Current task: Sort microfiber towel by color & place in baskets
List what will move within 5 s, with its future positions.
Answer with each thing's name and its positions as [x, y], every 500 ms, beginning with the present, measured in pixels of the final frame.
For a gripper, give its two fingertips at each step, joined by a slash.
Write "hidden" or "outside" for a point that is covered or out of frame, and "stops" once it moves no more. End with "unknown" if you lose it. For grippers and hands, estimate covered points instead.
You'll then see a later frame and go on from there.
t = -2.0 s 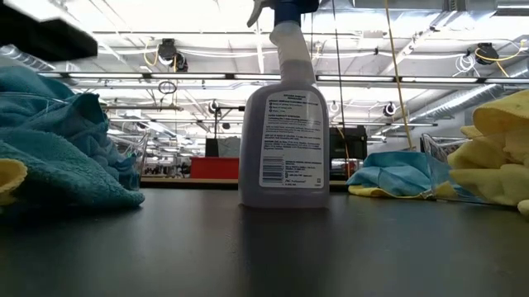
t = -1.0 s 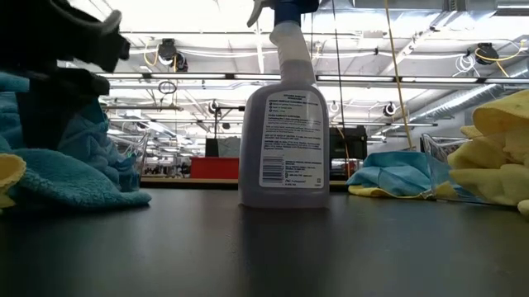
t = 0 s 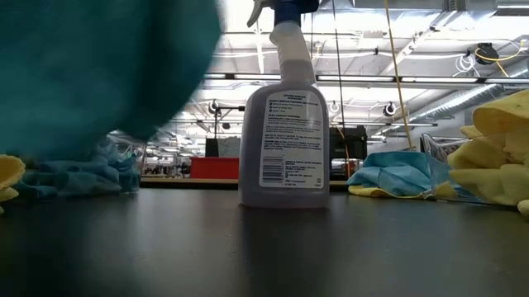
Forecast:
teal microfiber towel: [95, 70] [70, 21] [109, 27] hidden hidden hidden hidden hidden [362, 5] hidden hidden

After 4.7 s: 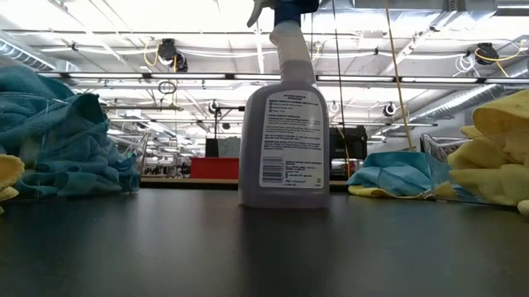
teal microfiber towel: hidden hidden hidden hidden [261, 7] [152, 29] [114, 79] [101, 127] [99, 138] [104, 128] [107, 124]
robot's left gripper: outside outside outside outside outside outside [124, 76]/[124, 76] [86, 139]/[86, 140] [70, 159]/[70, 159] [77, 132]/[77, 134] [91, 78]/[94, 76]

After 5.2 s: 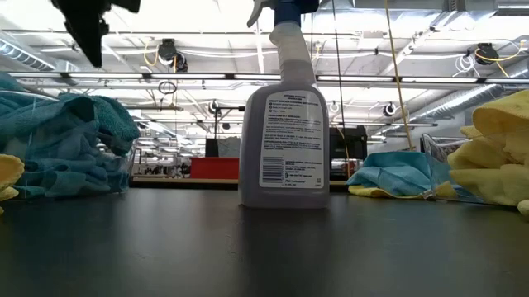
yellow microfiber towel: [7, 181] [7, 181] [7, 181] [7, 181] [12, 164] [59, 116] [207, 24] [318, 5] hidden hidden hidden
robot's left gripper: [98, 68]/[97, 61] outside outside outside outside outside outside outside outside outside outside

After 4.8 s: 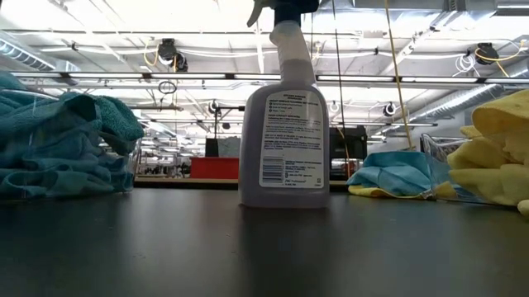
yellow microfiber towel: hidden hidden hidden hidden hidden [514, 41] [508, 61] [502, 80] [497, 96] [496, 99] [495, 101]
robot's right gripper: outside outside outside outside outside outside [512, 72]/[511, 72] [522, 86]/[521, 86] [516, 108]/[516, 108] [511, 104]/[510, 104] [522, 102]/[503, 105]

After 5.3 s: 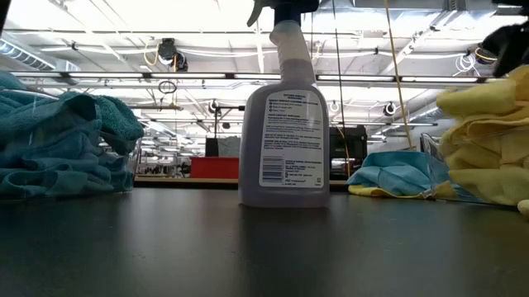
yellow microfiber towel: [525, 208] [525, 208] [525, 208] [525, 208] hidden hidden hidden [519, 28] [512, 2] hidden hidden
robot's left gripper: outside outside outside outside outside outside outside outside [407, 11]/outside [406, 13]/outside outside
robot's right gripper: [525, 66]/[497, 78] [514, 34]/[493, 52] outside outside outside outside outside outside outside outside outside

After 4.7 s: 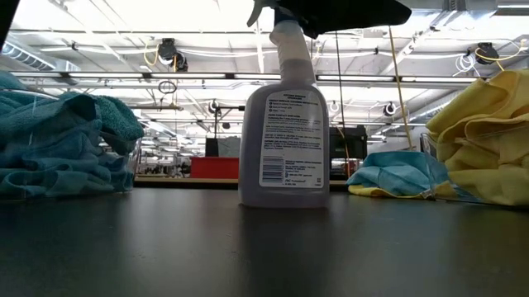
yellow microfiber towel: hidden hidden [522, 3] [522, 33] [524, 83] [521, 97] [521, 99] [518, 96] stops
robot's left gripper: [406, 14]/outside outside outside outside outside outside outside outside outside outside outside

